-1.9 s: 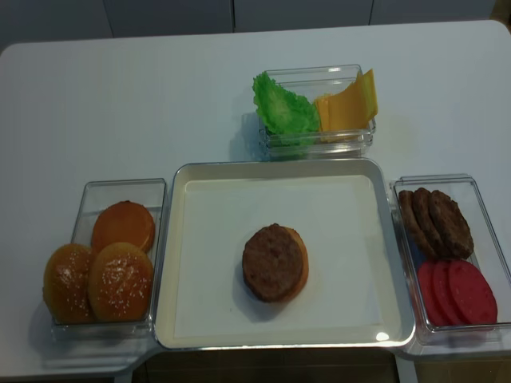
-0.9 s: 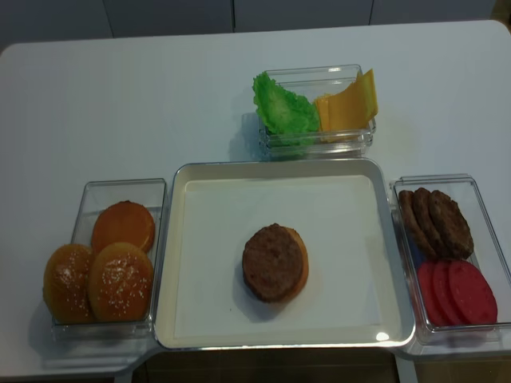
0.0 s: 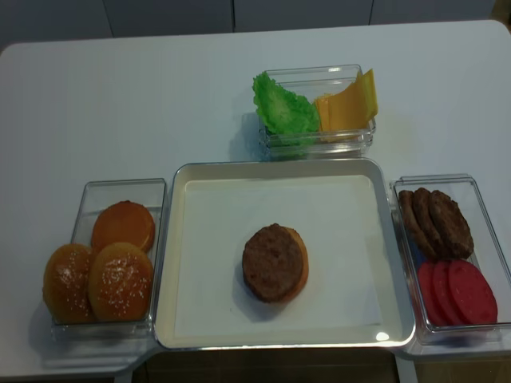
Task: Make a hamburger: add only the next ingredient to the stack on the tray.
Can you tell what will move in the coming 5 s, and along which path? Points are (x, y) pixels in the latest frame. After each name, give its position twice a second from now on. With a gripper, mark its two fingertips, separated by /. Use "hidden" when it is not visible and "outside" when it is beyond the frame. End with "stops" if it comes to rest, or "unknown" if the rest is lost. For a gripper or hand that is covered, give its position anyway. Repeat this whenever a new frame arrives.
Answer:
yellow cheese slice: (367, 101) (367, 101) (367, 101) (367, 101) (367, 101) (367, 101) (368, 101) (367, 96) (369, 96) (379, 106) (365, 173)
black robot gripper: outside (475, 193)/(479, 173) (421, 134)/(422, 109) (379, 96)/(376, 67) (370, 111)/(361, 83) (370, 107)/(360, 80) (372, 100)/(365, 84) (373, 87)/(368, 76) (376, 81)/(374, 73) (385, 90)/(384, 81) (373, 163)/(372, 154)

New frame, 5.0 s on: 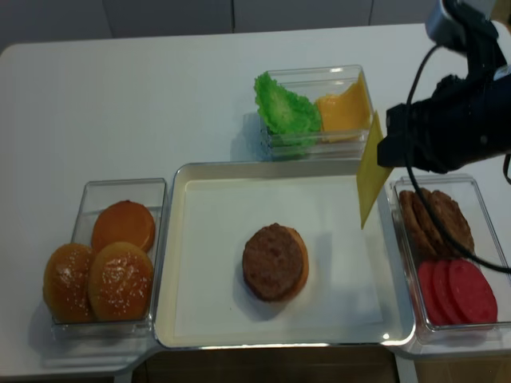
yellow cheese slice: (372, 169) (289, 223) (247, 253) (245, 258) (254, 256) (265, 252) (270, 253) (272, 257) stops
black robot gripper: (380, 159)/(379, 150) (295, 215)/(294, 206) (245, 242)/(244, 234) (239, 248)/(238, 240) (251, 251)/(249, 243) (263, 249)/(262, 242) (271, 253)/(271, 239) (274, 259)/(278, 235) (287, 252)/(293, 220) (351, 217)/(360, 188) (423, 203)/(423, 175)

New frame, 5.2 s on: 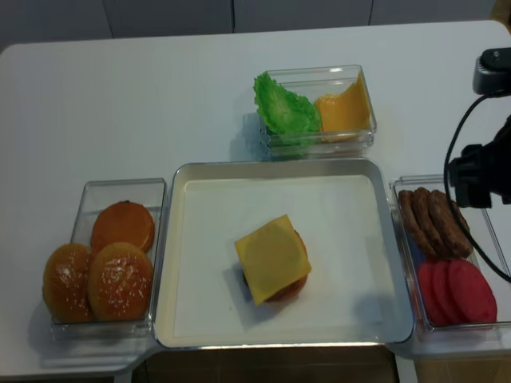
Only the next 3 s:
black robot gripper: (457, 195)/(454, 169) (484, 251)/(484, 224) outside outside outside outside outside

